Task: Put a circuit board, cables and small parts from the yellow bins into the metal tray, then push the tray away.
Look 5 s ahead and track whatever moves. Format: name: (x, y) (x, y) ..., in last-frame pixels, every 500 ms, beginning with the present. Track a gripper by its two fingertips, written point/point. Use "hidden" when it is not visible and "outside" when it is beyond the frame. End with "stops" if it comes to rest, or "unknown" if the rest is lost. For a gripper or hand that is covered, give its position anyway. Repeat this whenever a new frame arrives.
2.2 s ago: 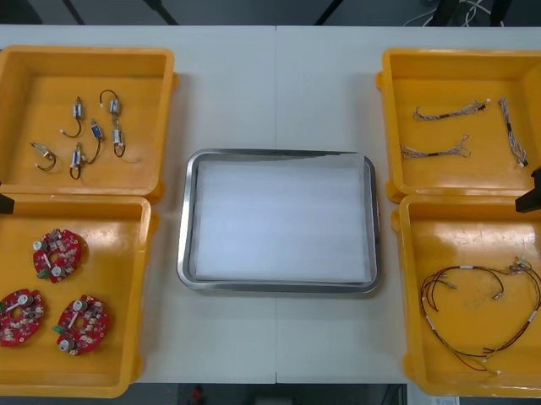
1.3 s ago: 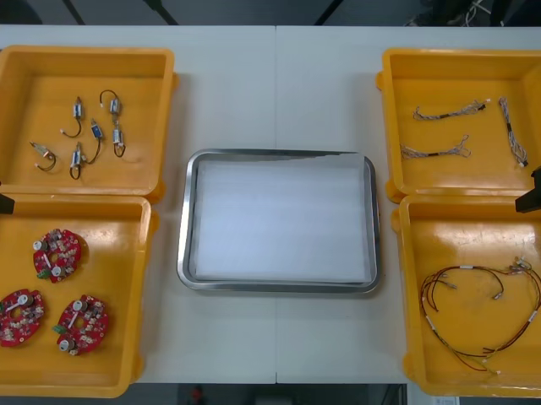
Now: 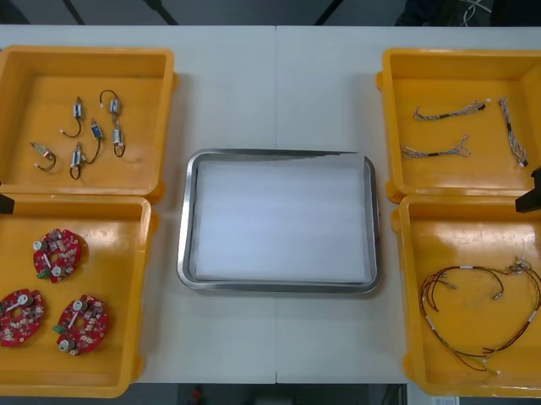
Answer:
left gripper: (13, 208)/(0, 183) (13, 208)/(0, 183) (13, 208)/(0, 183) (13, 208)/(0, 183) (10, 219)/(0, 194) (6, 237)/(0, 213) (2, 247)/(0, 224) (16, 257)/(3, 234) (20, 268)/(8, 246) (27, 285)/(17, 265) (27, 293)/(18, 276)
right gripper: (516, 206)/(532, 175) (516, 206)/(532, 175) (516, 206)/(532, 175) (521, 218)/(534, 187) outside outside outside (533, 297)/(539, 315) (528, 300)/(539, 317) (518, 304)/(539, 321) (511, 308)/(536, 327)

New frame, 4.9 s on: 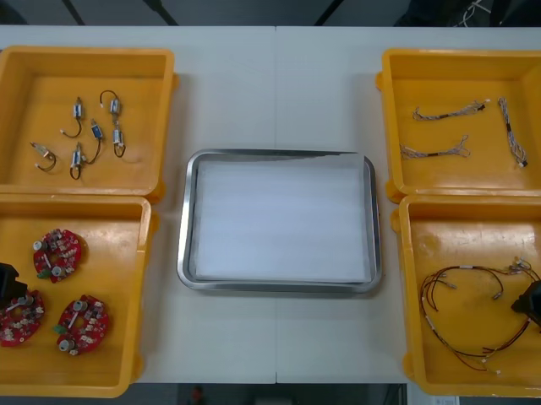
round red circuit board: (19, 318) (19, 318) (19, 318) (19, 318) (18, 319) (17, 322) (13, 320) (3, 299) (0, 256) (1, 235) (48, 229)
red, black and yellow cable: (521, 311) (520, 311) (517, 308) (530, 305) (538, 299) (530, 279) (516, 249) (512, 226) (506, 213) (501, 210) (501, 210)
left gripper: (26, 291)/(18, 274) (30, 298)/(20, 281) (32, 300)/(21, 283) (35, 301)/(24, 284) (38, 303)/(28, 287) (39, 307)/(32, 296) (32, 304)/(27, 294) (20, 284)/(17, 274) outside outside (68, 222)/(73, 212)
right gripper: (512, 307)/(537, 326) (510, 311)/(531, 330) (516, 316)/(522, 323) outside outside outside (527, 243)/(533, 252) (523, 221)/(529, 228) (515, 207)/(522, 214) (508, 204)/(515, 212) (508, 204)/(515, 212)

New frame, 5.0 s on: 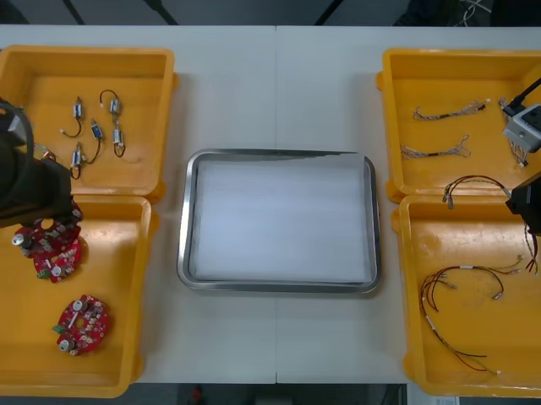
round red circuit board: (48, 229) (123, 224) (183, 238) (215, 239) (228, 240) stops
red, black and yellow cable: (501, 210) (501, 210) (501, 210) (501, 210) (501, 210) (501, 210) (501, 210) (484, 214) (433, 216) (381, 223) (337, 237)
left gripper: (68, 222)/(73, 212) (138, 216)/(144, 208) (195, 230)/(202, 222) (225, 230)/(232, 222) (237, 232)/(244, 223) (232, 230)/(253, 218) (207, 213)/(242, 197) (150, 177)/(188, 157) (87, 150)/(124, 133) (51, 137)/(87, 119) (31, 124)/(63, 104)
right gripper: (508, 204)/(515, 212) (508, 204)/(515, 212) (508, 204)/(515, 212) (507, 204)/(514, 212) (507, 204)/(514, 212) (507, 204)/(514, 212) (507, 204)/(514, 212) (487, 204)/(493, 213) (434, 204)/(438, 213) (382, 211)/(384, 220) (339, 224)/(339, 233)

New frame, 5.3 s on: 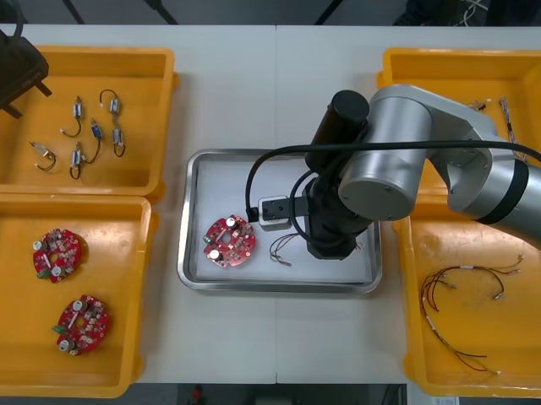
small metal solenoid with black wire: (44, 155) (44, 155) (44, 155) (44, 155) (44, 155) (44, 155) (44, 155) (45, 154) (45, 150) (34, 138) (23, 125)
left gripper: (19, 116)/(49, 94) (19, 125)/(48, 104) (20, 134)/(48, 114) (23, 143)/(50, 124) (29, 153)/(55, 134) (34, 162)/(60, 143) (37, 165)/(62, 148) (39, 158)/(50, 149) (40, 152)/(48, 145) (31, 139)/(40, 133) (22, 127)/(31, 121)
right gripper: (313, 232)/(312, 240) (312, 230)/(311, 240) (311, 228)/(309, 239) (323, 220)/(321, 225) (354, 202)/(352, 189) (388, 182)/(387, 154) (434, 154)/(441, 123) (478, 138)/(486, 105) (506, 133)/(515, 101) (510, 121)/(519, 92) (515, 108)/(523, 84)

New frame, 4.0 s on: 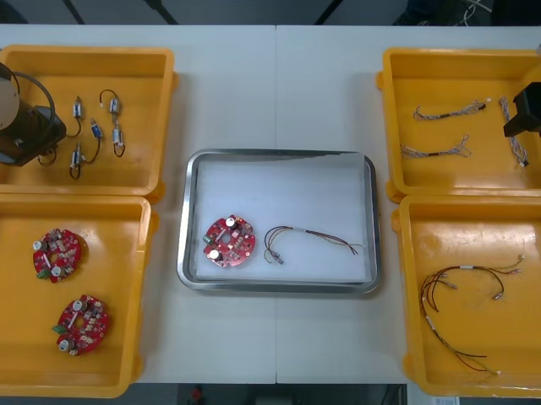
small metal solenoid with black wire: (45, 150) (34, 138) (23, 125) (38, 111) (113, 112) (171, 125) (205, 150) (215, 170) (221, 183) (222, 187) (223, 191)
twisted grey-white cable: (512, 133) (512, 133) (512, 133) (512, 133) (512, 133) (512, 133) (512, 133) (512, 133) (511, 132) (515, 125) (521, 116)
left gripper: (40, 152)/(48, 145) (31, 139)/(40, 133) (22, 127)/(31, 121) (39, 114)/(48, 109) (113, 116)/(122, 112) (171, 127)/(180, 123) (203, 151)/(212, 145) (211, 168)/(220, 163) (216, 180)/(225, 175) (217, 185)/(226, 179) (214, 189)/(231, 181)
right gripper: (506, 133)/(515, 101) (510, 121)/(519, 92) (515, 108)/(523, 84) (512, 106)/(520, 84) (501, 104)/(515, 85) (502, 110)/(517, 95) (498, 121)/(516, 114) (497, 129)/(514, 123) (502, 128)/(511, 125) (511, 119)/(518, 116) (519, 110)/(526, 106)

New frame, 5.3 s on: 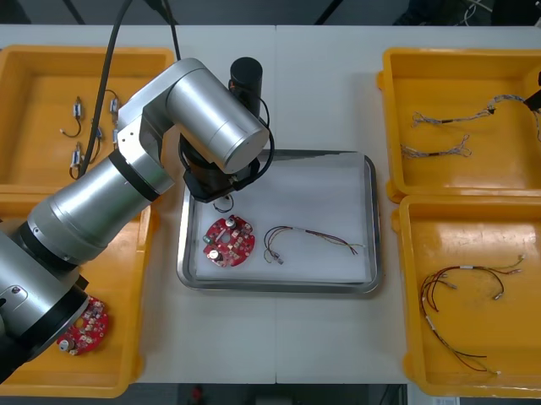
twisted grey-white cable: (526, 110) (515, 100) (504, 91) (417, 117) (336, 158) (314, 182) (316, 186) stops
twisted grey-white cable: (453, 118) (453, 124) (452, 131) stops
left gripper: (210, 192)/(238, 178) (188, 159)/(219, 143) (166, 127)/(200, 108) (93, 104)/(130, 83) (43, 98)/(82, 81) (24, 89)/(59, 70) (23, 82)/(56, 67) (28, 83)/(59, 70) (46, 96)/(75, 84) (59, 111)/(86, 99) (65, 117)/(90, 104)
right gripper: (525, 104)/(532, 100) (510, 93)/(517, 94) (495, 82)/(503, 87) (414, 111)/(420, 116) (338, 153)/(341, 159) (316, 179)/(317, 185) (316, 182)/(316, 189) (316, 180)/(317, 194) (328, 167)/(327, 186) (351, 141)/(350, 164) (388, 128)/(386, 154)

